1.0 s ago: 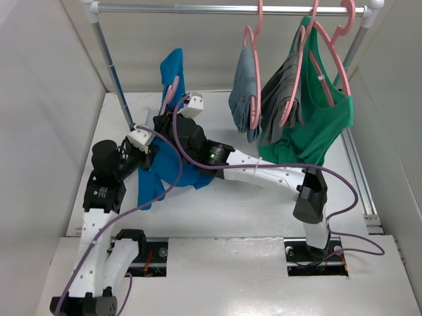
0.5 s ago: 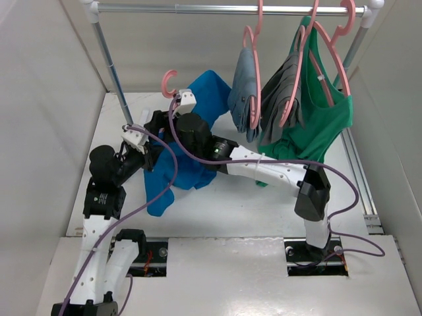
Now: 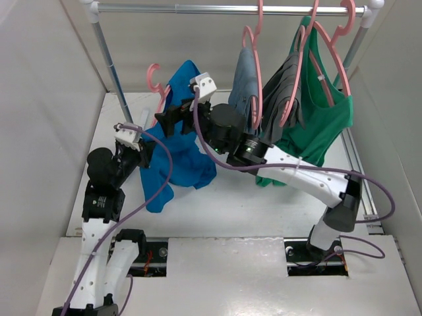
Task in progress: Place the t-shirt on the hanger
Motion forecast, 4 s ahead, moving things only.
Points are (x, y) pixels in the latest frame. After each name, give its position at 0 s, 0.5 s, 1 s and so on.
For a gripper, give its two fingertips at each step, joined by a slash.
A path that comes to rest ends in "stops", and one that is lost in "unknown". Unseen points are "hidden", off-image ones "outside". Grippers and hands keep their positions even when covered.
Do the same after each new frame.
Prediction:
blue t-shirt: (177, 142) (160, 125) (156, 98) (156, 99) (153, 108) stops
pink plastic hanger: (165, 105) (142, 80) (136, 48) (137, 45) (137, 50) stops
robot's left gripper: (153, 139)/(155, 140) (133, 127)/(136, 128) (129, 91)/(131, 91) (130, 86)/(134, 87) (106, 81)/(142, 90) (39, 132)/(84, 122) (76, 183)/(105, 174) (84, 179)/(112, 174) unknown
robot's right gripper: (156, 114)/(180, 100) (182, 124)/(206, 109) (185, 125)/(210, 109) (194, 127)/(219, 111) (199, 136)/(222, 118) (216, 174)/(234, 156) (251, 186)/(273, 179) (269, 184)/(292, 185) unknown

